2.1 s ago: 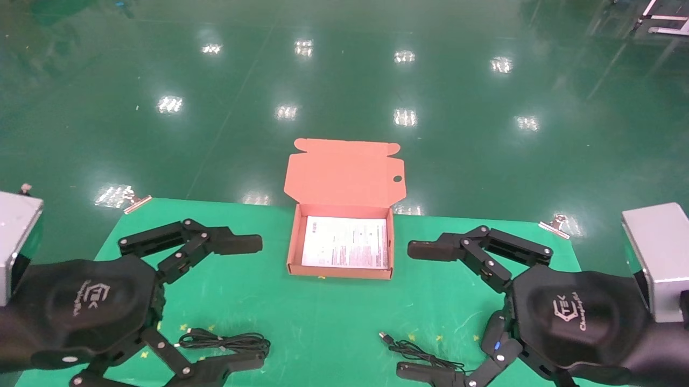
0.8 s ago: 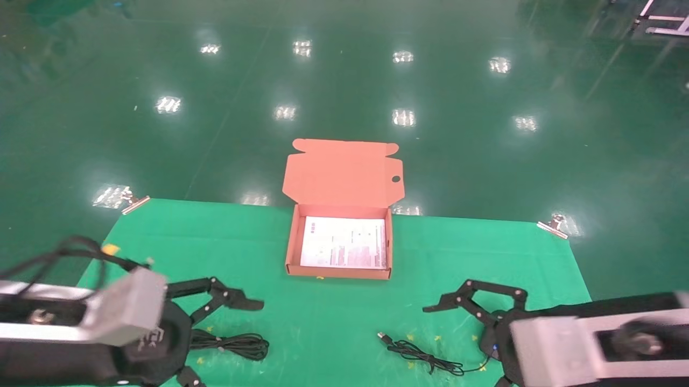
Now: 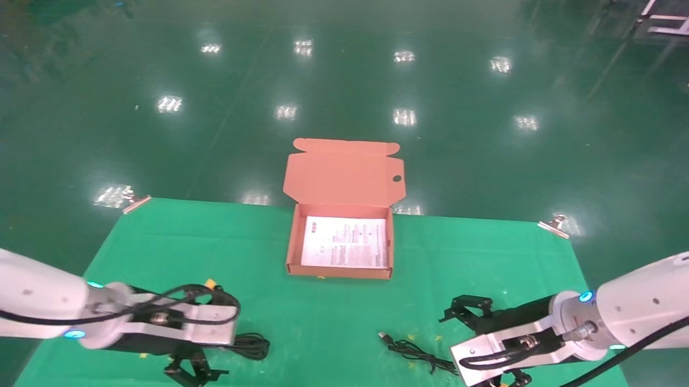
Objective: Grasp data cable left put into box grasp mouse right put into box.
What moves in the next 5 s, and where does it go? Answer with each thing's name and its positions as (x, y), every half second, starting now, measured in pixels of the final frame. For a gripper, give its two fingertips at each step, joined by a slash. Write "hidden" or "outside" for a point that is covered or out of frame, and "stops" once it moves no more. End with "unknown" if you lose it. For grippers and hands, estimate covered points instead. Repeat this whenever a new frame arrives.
black coiled data cable: (226, 343) (226, 343) (226, 343) (226, 343) (226, 342) (226, 338) (229, 304) (236, 231) (243, 158) (239, 118) (218, 128)
black wired mouse: (497, 335) (497, 335) (497, 335) (497, 335) (497, 335) (497, 335) (480, 311) (436, 250) (392, 189) (360, 158) (345, 172)
robot's left gripper: (222, 375)/(232, 324) (228, 371)/(230, 326) (228, 370)/(228, 327) (221, 362)/(222, 321) (217, 358)/(218, 318) (219, 353)/(220, 324) (221, 343)/(221, 333) (220, 300)/(220, 295) (232, 201)/(232, 196) (243, 131)/(242, 125) (220, 141)/(219, 136)
robot's right gripper: (467, 382)/(445, 331) (451, 378)/(437, 330) (438, 379)/(427, 332) (442, 379)/(432, 335) (443, 380)/(435, 338) (440, 374)/(434, 344) (436, 363)/(434, 354) (439, 287)/(439, 284) (395, 149)/(396, 146) (342, 87)/(343, 84) (330, 103)/(331, 100)

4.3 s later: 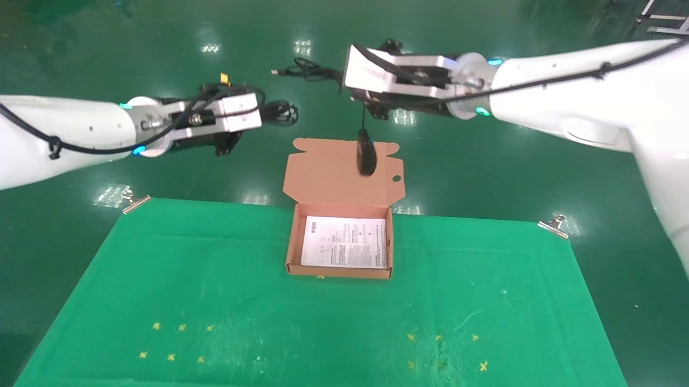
black coiled data cable: (248, 114) (227, 124) (205, 135) (197, 139) (197, 139) (197, 139) (197, 139) (250, 168) (317, 210) (343, 231) (343, 232)
black wired mouse: (366, 153) (351, 167) (336, 180) (329, 211) (311, 239) (324, 252) (324, 254) stops
robot's left gripper: (242, 150)/(241, 144) (235, 132)/(234, 127) (196, 150)/(195, 144) (188, 152)/(187, 147) (188, 152)/(187, 147) (188, 152)/(187, 147) (188, 153)/(187, 147) (231, 175)/(231, 170) (309, 219)/(309, 214) (330, 241)/(331, 237) (332, 244)/(333, 238)
robot's right gripper: (356, 100)/(357, 97) (333, 91)/(334, 87) (324, 127)/(324, 124) (313, 165)/(314, 162) (310, 202)/(311, 200) (327, 224)/(328, 222) (331, 230)/(332, 227) (355, 222)/(359, 211) (423, 212)/(436, 182) (445, 216)/(462, 175) (448, 217)/(465, 174)

